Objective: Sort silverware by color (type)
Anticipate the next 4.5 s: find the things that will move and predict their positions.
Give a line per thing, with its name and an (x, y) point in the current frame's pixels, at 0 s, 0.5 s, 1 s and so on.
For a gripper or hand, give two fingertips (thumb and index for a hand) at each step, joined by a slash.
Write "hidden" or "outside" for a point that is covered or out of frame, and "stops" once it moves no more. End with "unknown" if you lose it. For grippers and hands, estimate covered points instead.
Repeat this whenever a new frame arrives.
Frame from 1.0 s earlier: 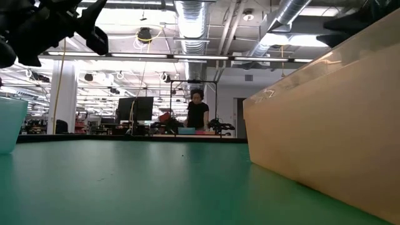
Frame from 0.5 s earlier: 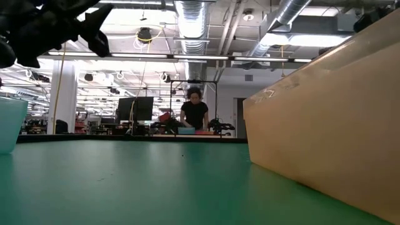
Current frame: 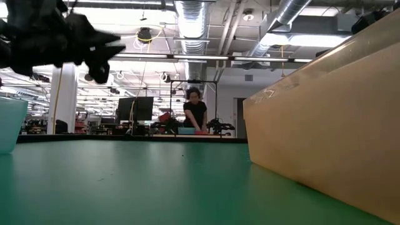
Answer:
hand on the left: (199, 130)/(198, 133) (196, 127)/(196, 130) (192, 124)/(192, 126) (190, 116)/(190, 117) (184, 102)/(183, 99) (186, 110)/(185, 109) (190, 125)/(190, 127) (198, 130)/(198, 133) (191, 129)/(190, 131) (187, 128)/(186, 131)
hand on the right: (202, 131)/(204, 133) (201, 128)/(201, 131) (197, 124)/(197, 126) (197, 123)/(196, 125) (203, 126)/(203, 128) (203, 128)/(204, 130) (202, 130)/(203, 133) (203, 131)/(204, 133) stops
robot's left gripper: (124, 45)/(120, 38) (101, 117)/(99, 111) (111, 71)/(110, 65) stops

